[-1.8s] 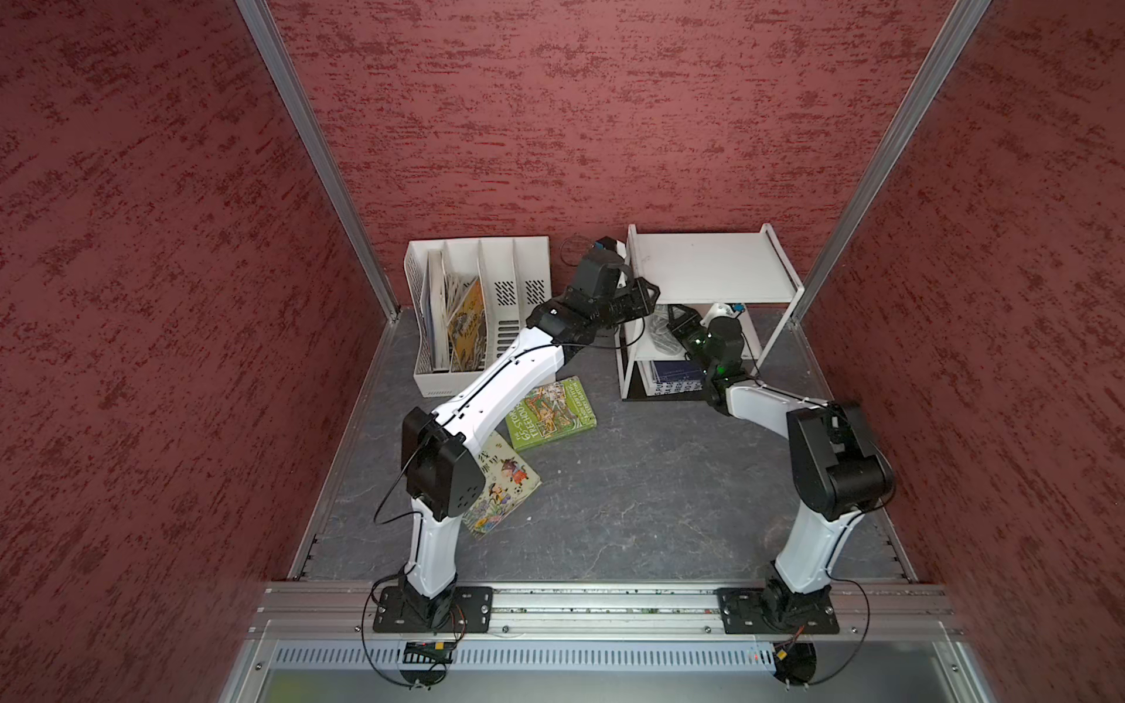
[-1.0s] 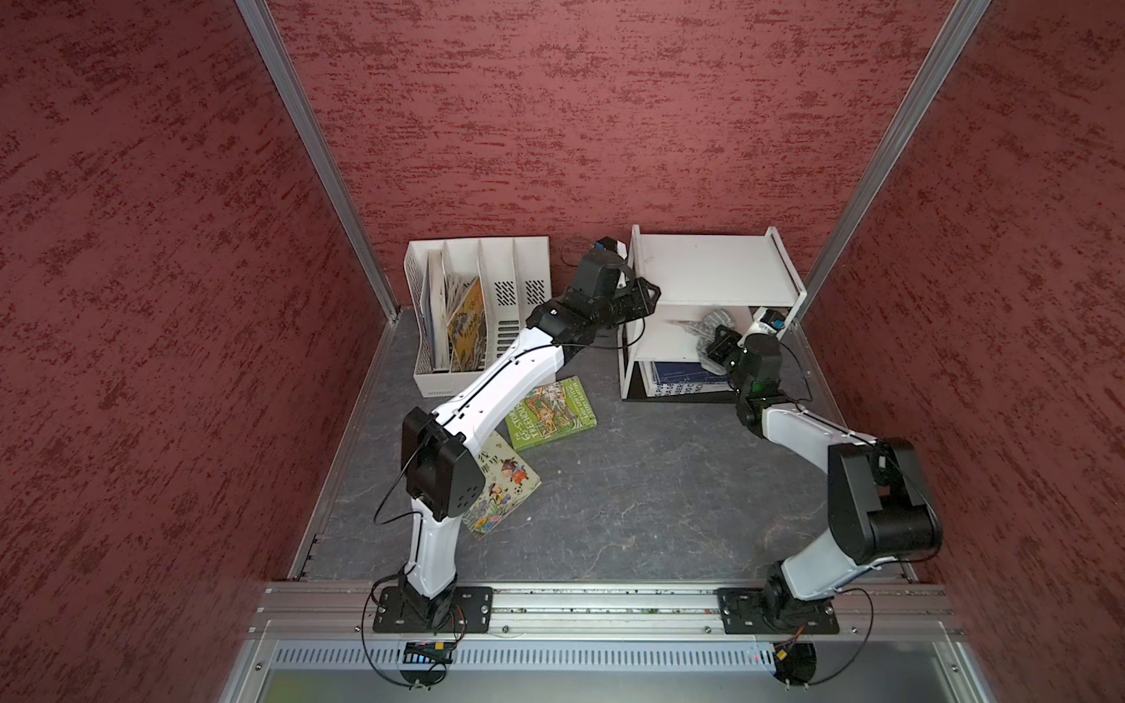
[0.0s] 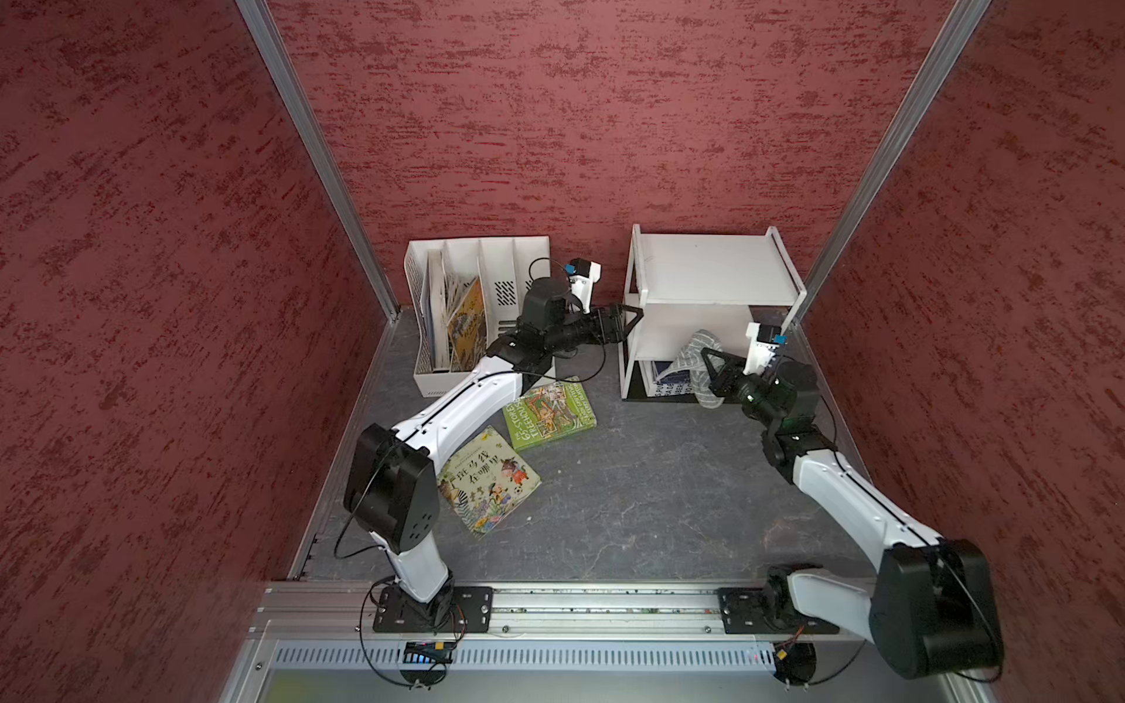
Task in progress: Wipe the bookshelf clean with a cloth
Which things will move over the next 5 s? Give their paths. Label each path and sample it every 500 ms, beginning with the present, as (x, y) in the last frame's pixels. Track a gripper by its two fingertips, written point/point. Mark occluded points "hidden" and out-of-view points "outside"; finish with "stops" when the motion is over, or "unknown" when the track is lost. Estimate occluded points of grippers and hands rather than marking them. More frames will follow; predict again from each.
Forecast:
white bookshelf: (708, 313) (708, 313) (711, 318) (714, 324) (717, 330) (715, 354) (714, 367) (713, 367) (708, 363) stops
grey striped cloth: (696, 366) (724, 385) (732, 388) (739, 390) (747, 392) (735, 401) (708, 416) (691, 412) (669, 394) (675, 390) (688, 389)
dark blue book: (686, 373) (686, 373) (691, 380) (696, 388) (701, 395) (697, 421) (691, 438) (692, 437) (691, 430) stops
robot's left gripper: (616, 314)/(643, 314) (642, 314)/(657, 323) (650, 319)/(654, 322) (671, 336)/(674, 340) (679, 356)/(682, 359) (684, 392)/(687, 396) (667, 405)/(679, 420) (599, 345)/(627, 357) (595, 304)/(621, 300) (612, 299)/(634, 296) (613, 297)/(633, 294)
robot's right gripper: (704, 349)/(706, 349) (736, 371)/(738, 371) (741, 383)/(743, 383) (756, 372)/(758, 373) (753, 375)/(755, 376) (740, 381)/(740, 382) (714, 392)/(714, 393) (688, 376)/(689, 377) (660, 358)/(661, 359) (652, 362)/(653, 362) (687, 363)/(688, 363)

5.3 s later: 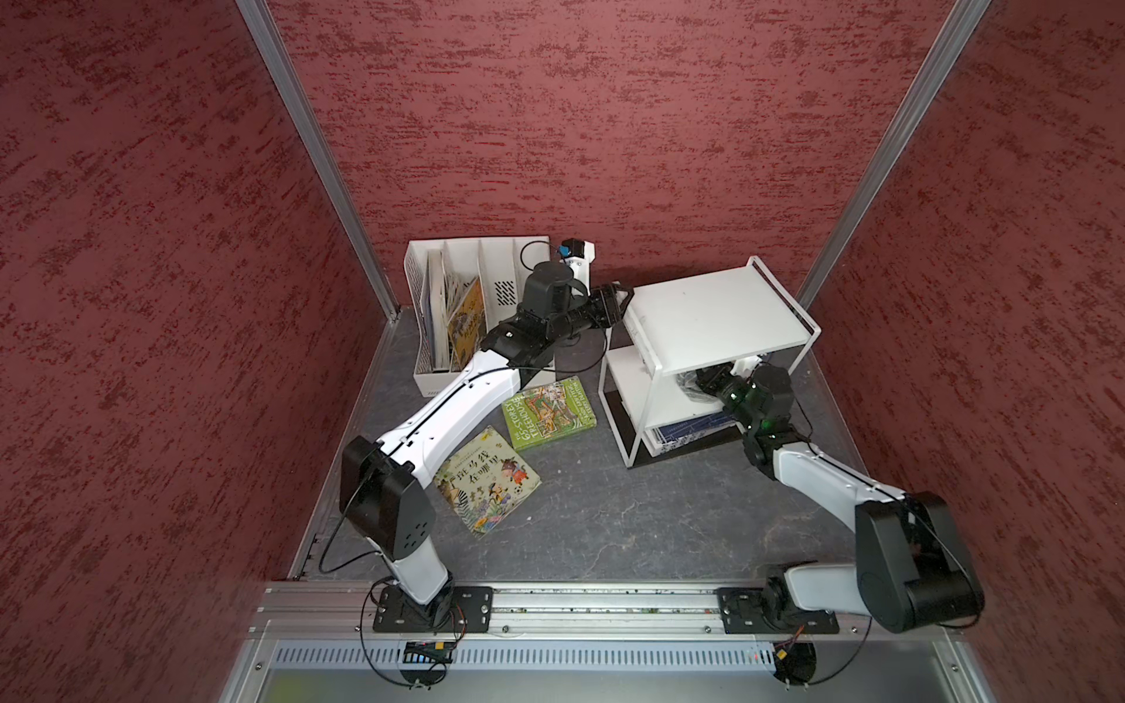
white bookshelf: (703, 359) (705, 357) (705, 357) (705, 357) (713, 361) (724, 365) stops
grey striped cloth: (698, 383) (686, 376) (670, 374) (654, 371) (660, 372) (672, 374) (684, 393) (706, 414) (736, 416) (769, 410) (751, 417)
dark blue book: (691, 425) (689, 424) (688, 424) (687, 424) (696, 427) (707, 432) stops
robot's left gripper: (614, 295)/(633, 293) (624, 290)/(642, 288) (624, 289)/(643, 288) (622, 289)/(641, 287) (625, 291)/(644, 289) (632, 298)/(653, 297) (627, 299)/(655, 298) (619, 305)/(650, 305) stops
robot's right gripper: (696, 351)/(697, 352) (678, 341)/(679, 342) (661, 345)/(661, 346) (645, 339)/(646, 340) (663, 339)/(664, 340) (674, 344)/(674, 346) (682, 358)/(682, 360) (709, 397)/(710, 398) (741, 396)/(744, 397) (786, 398)/(789, 399) (757, 398)/(760, 399)

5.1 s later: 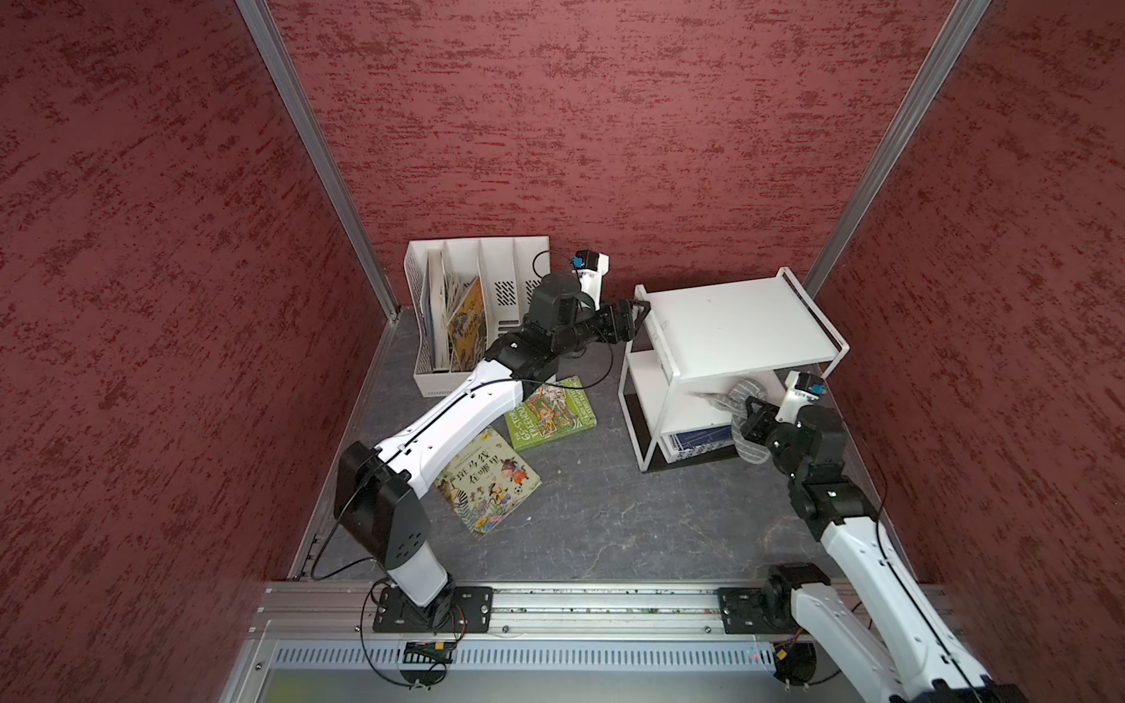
grey striped cloth: (747, 418) (706, 421) (731, 407) (727, 384) (691, 342) (666, 309) (688, 291) (758, 297) (780, 341) (697, 342) (740, 316)
robot's left gripper: (618, 307)/(649, 308) (615, 307)/(647, 308) (590, 319)/(624, 318) (595, 339)/(625, 343) (648, 370)/(672, 385) (654, 369)/(677, 385) (654, 369)/(677, 385) (654, 370)/(677, 385) (654, 370)/(677, 385) (656, 368)/(681, 382) (637, 370)/(664, 387)
robot's right gripper: (747, 399)/(749, 400) (698, 409)/(701, 409) (739, 407)/(742, 406) (721, 364)/(724, 363) (683, 324)/(686, 323) (657, 300)/(660, 299) (696, 283)/(699, 282) (780, 288)/(783, 288) (806, 333)/(810, 334) (685, 333)/(688, 333) (744, 306)/(747, 307)

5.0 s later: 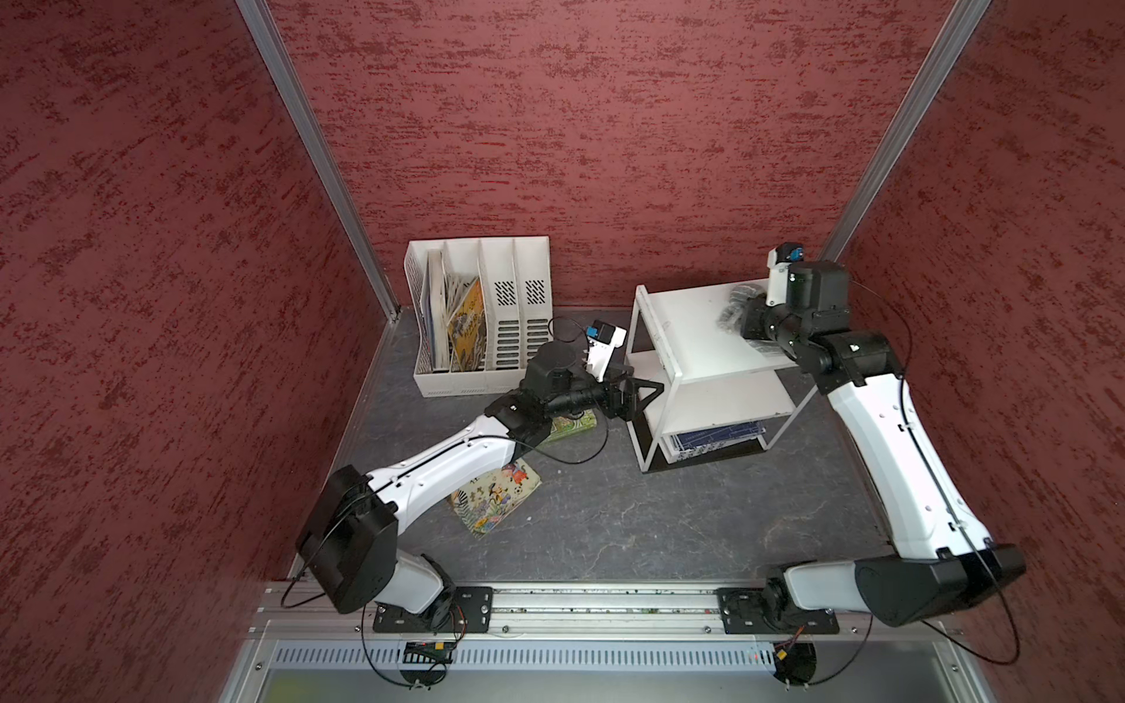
white bookshelf: (728, 367) (728, 367) (719, 358) (711, 349) (710, 348) (710, 348) (710, 348) (710, 348) (700, 344) (687, 341) (687, 341)
grey striped cloth: (744, 315) (786, 327) (772, 370) (705, 434) (645, 471) (650, 471) (664, 471) stops
dark blue book: (712, 434) (712, 434) (706, 426) (694, 416) (693, 415) (693, 415) (693, 415) (693, 415) (683, 411) (673, 406) (673, 406)
robot's left gripper: (634, 371)/(662, 388) (650, 386)/(683, 409) (638, 361)/(671, 381) (627, 331)/(659, 346) (583, 350)/(618, 370) (547, 356)/(585, 369) (547, 360)/(584, 369) (540, 359)/(577, 366) (473, 381)/(513, 372) (447, 387)/(489, 374) (428, 403)/(473, 395)
robot's right gripper: (753, 306)/(756, 306) (795, 319)/(799, 319) (772, 341)/(776, 341) (701, 411)/(703, 409) (634, 458)/(636, 457) (643, 461)/(676, 437) (729, 443)/(774, 453) (780, 443)/(822, 473) (760, 417)/(802, 435) (728, 396)/(770, 403) (728, 395)/(770, 401)

